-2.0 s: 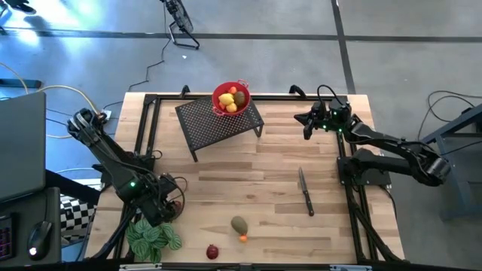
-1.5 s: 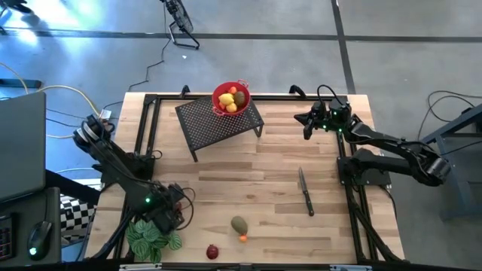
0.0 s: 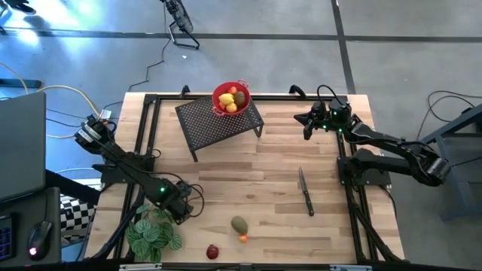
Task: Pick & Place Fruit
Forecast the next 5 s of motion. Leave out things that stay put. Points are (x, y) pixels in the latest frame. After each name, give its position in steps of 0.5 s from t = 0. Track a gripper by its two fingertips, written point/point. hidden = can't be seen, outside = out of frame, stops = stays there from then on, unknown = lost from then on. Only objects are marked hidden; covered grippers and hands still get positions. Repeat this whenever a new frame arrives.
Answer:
dark purple plum: hidden hidden hidden hidden (192, 202) (206, 182) (226, 143) (235, 93) (233, 90) (230, 90) (228, 90)
robot's left gripper: (173, 200)/(181, 212) (173, 200)/(180, 213) (172, 200)/(180, 212) (173, 202)/(179, 210) (175, 201)/(181, 209) (196, 185)/(201, 193) (229, 136)/(234, 144) (234, 83)/(240, 90) (234, 80)/(241, 86) (222, 81)/(230, 86) (223, 79)/(231, 84)

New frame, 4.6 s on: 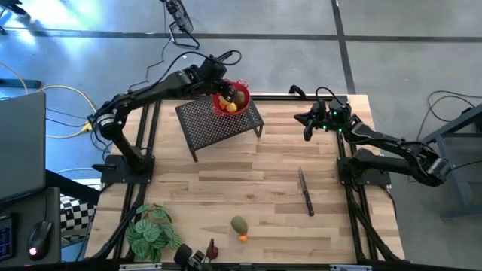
robot's left gripper: (222, 81)/(230, 86) (223, 79)/(231, 84) (224, 82)/(234, 88) (223, 77)/(234, 84) (227, 76)/(235, 82) (239, 111)/(239, 111) (235, 164)/(235, 164) (223, 201)/(223, 201) (223, 224)/(223, 224) (225, 230)/(225, 230) (219, 234)/(219, 234)
robot's right gripper: (294, 116)/(294, 116) (294, 116)/(294, 116) (294, 116)/(294, 116) (294, 116)/(294, 116) (294, 116)/(294, 116) (294, 116)/(294, 116) (293, 117)/(293, 117) (292, 120)/(292, 120) (289, 123)/(289, 123) (286, 127)/(286, 127) (287, 127)/(287, 127)

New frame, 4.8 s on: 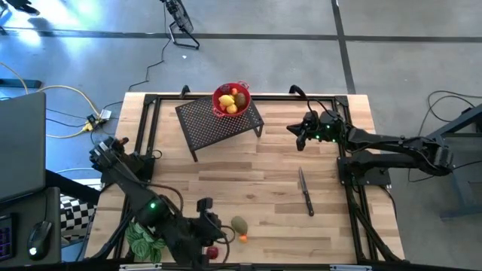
robot's left gripper: (226, 235)/(226, 235) (213, 233)/(213, 233) (211, 244)/(211, 244) (210, 245)/(210, 245) (211, 238)/(211, 247) (216, 241)/(217, 258) (217, 243)/(219, 260) (214, 240)/(216, 256) (213, 244)/(216, 259) stops

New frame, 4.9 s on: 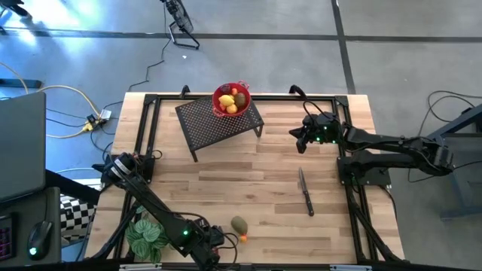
dark red pomegranate: (212, 252) (212, 252) (217, 251) (217, 250) (215, 248) (215, 247) (215, 247) (215, 246) stops
robot's left gripper: (211, 242)/(214, 258) (211, 243)/(214, 259) (210, 244)/(213, 259) (212, 243)/(214, 258) (213, 241)/(216, 256) (215, 238)/(218, 254) (215, 238)/(218, 253) (214, 237)/(217, 252) (214, 235)/(219, 250) stops

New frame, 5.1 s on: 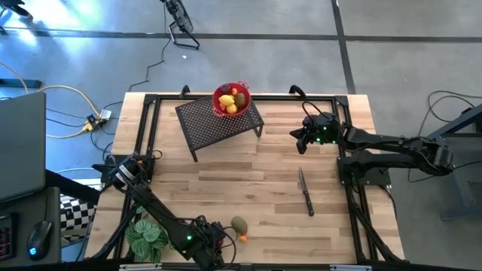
dark red pomegranate: (217, 243) (217, 243) (221, 236) (242, 211) (250, 153) (244, 96) (243, 93) (242, 90) stops
robot's left gripper: (215, 236)/(220, 248) (216, 236)/(220, 246) (220, 230)/(224, 240) (233, 195)/(237, 205) (243, 140)/(248, 150) (235, 87)/(242, 95) (234, 80)/(242, 85) (237, 84)/(245, 90) stops

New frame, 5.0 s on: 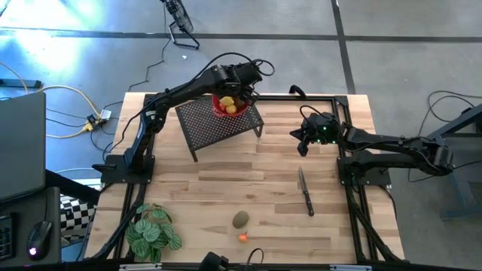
robot's left gripper: (234, 82)/(244, 90) (233, 74)/(244, 81) (243, 87)/(248, 93) (250, 106)/(250, 106) (250, 150)/(250, 150) (243, 185)/(243, 185) (249, 205)/(249, 205) (254, 222)/(254, 222) (256, 225)/(256, 226) (257, 231)/(256, 246) (249, 219)/(252, 233)

